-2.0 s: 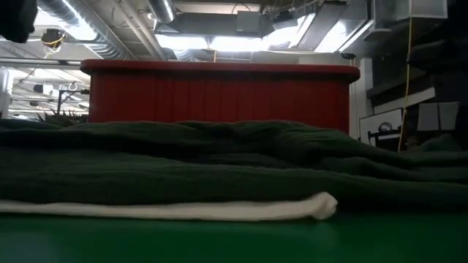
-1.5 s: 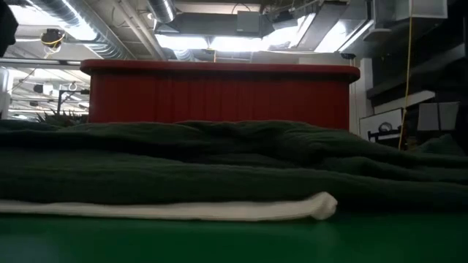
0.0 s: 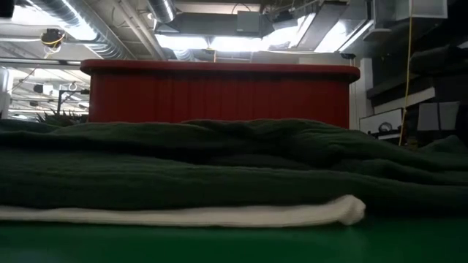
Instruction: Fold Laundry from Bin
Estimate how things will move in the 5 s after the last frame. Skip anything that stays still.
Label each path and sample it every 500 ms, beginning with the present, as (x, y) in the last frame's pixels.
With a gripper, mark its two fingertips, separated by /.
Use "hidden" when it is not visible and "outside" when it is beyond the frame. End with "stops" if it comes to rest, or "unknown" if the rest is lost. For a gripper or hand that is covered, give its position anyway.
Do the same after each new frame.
dark green garment: (234, 167) (234, 167) (234, 167) (232, 167) (229, 167) (207, 144) (219, 133) (289, 126) (360, 121) (383, 121) (396, 132)
cream printed tote bag: (161, 194) (161, 195) (161, 195) (160, 196) (160, 197) (159, 197) (159, 197) (166, 199) (175, 202) (181, 205) (183, 206)
robot's left gripper: outside outside outside outside outside (120, 19)/(121, 19) outside outside outside outside outside
robot's right gripper: outside outside outside outside outside outside outside outside/(452, 39) outside/(445, 17) outside outside

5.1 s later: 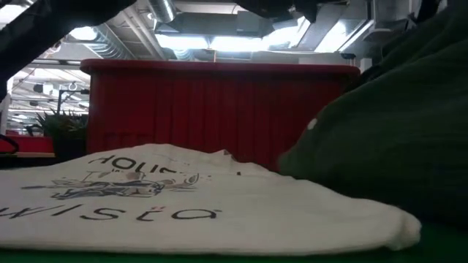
dark green garment: (399, 135) (399, 140) (399, 143) (398, 144) (396, 148) (393, 152) (389, 156) (389, 156) (391, 161) (344, 159) (344, 162)
cream printed tote bag: (183, 207) (183, 207) (183, 207) (183, 207) (183, 207) (184, 208) (185, 208) (186, 209) (186, 209) (121, 173) (119, 176)
robot's left gripper: outside outside outside outside outside outside (392, 32)/(409, 13) (354, 62)/(368, 49) (296, 165)/(304, 169) (243, 168)/(245, 173) (257, 108)/(263, 106)
robot's right gripper: outside outside outside outside outside outside outside (454, 39)/(424, 38) outside/(442, 125) outside/(452, 145) (438, 106)/(417, 105)

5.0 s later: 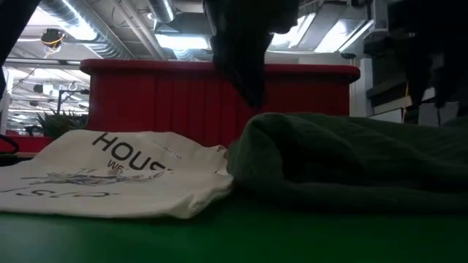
dark green garment: (344, 162) (344, 162) (347, 162) (346, 165) (345, 165) (345, 165) (346, 166) (348, 169) (357, 171) (364, 172) (365, 172)
cream printed tote bag: (119, 176) (119, 176) (119, 177) (115, 179) (114, 180) (114, 180) (114, 180) (114, 180) (114, 185) (114, 189) (114, 189)
robot's left gripper: (257, 108)/(263, 106) (267, 150)/(274, 153) (245, 165)/(253, 169) (244, 147)/(251, 150) (257, 125)/(265, 126) (265, 121)/(273, 120) (261, 116)/(267, 110) (279, 136)/(288, 133) (264, 179)/(272, 179) (280, 95)/(290, 84) (290, 122)/(301, 118)
robot's right gripper: (438, 106)/(417, 105) (445, 147)/(422, 143) outside (452, 133)/(429, 130) (425, 141)/(407, 135) (447, 160)/(429, 153) (431, 123)/(414, 118) (465, 134)/(435, 132) outside outside outside/(449, 124)

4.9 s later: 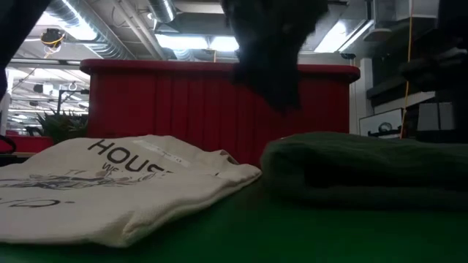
dark green garment: (364, 172) (369, 172) (375, 173) stops
robot's left gripper: (286, 114)/(297, 110) (288, 142)/(300, 142) (284, 149)/(295, 150) (331, 116)/(346, 108) (328, 141)/(338, 139) (297, 154)/(297, 154) (303, 86)/(303, 86) outside (221, 17)/(221, 17) (202, 45)/(207, 46) (190, 59)/(197, 58)
robot's right gripper: outside/(466, 129) outside/(465, 153) outside outside outside outside outside outside (450, 59)/(425, 65) (355, 58)/(346, 57) (327, 78)/(325, 77)

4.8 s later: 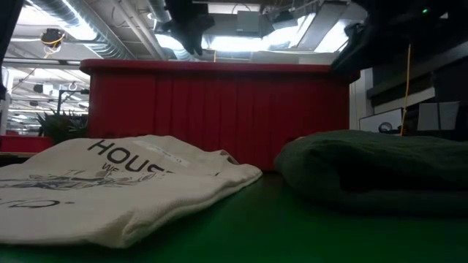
cream printed tote bag: (114, 189) (120, 189) (128, 189) stops
light blue denim garment: hidden hidden hidden hidden hidden hidden (223, 99) (219, 66) (218, 54) (218, 47) (219, 47)
robot's left gripper: (194, 54)/(201, 55) (191, 73)/(199, 72) (206, 104)/(213, 101) (208, 111)/(215, 108) (213, 124)/(216, 124) (222, 120)/(222, 120) (223, 63)/(223, 63) outside outside outside outside
robot's right gripper: (334, 72)/(329, 70) (323, 87)/(322, 85) (322, 90)/(321, 87) (322, 90)/(321, 88) (322, 90)/(321, 88) (322, 90)/(321, 87) (322, 90)/(321, 87) (321, 90)/(321, 87) (305, 69)/(305, 67) (285, 0)/(287, 3) outside

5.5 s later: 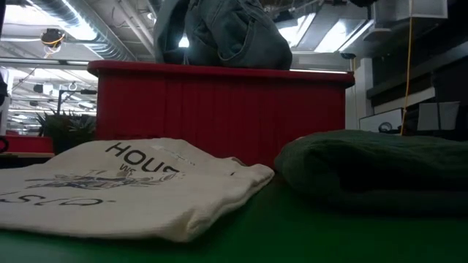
light blue denim garment: (219, 47) (219, 47) (219, 47) (219, 45) (219, 45) (219, 45) (219, 45) (219, 42) (219, 38) (231, 33) (243, 40)

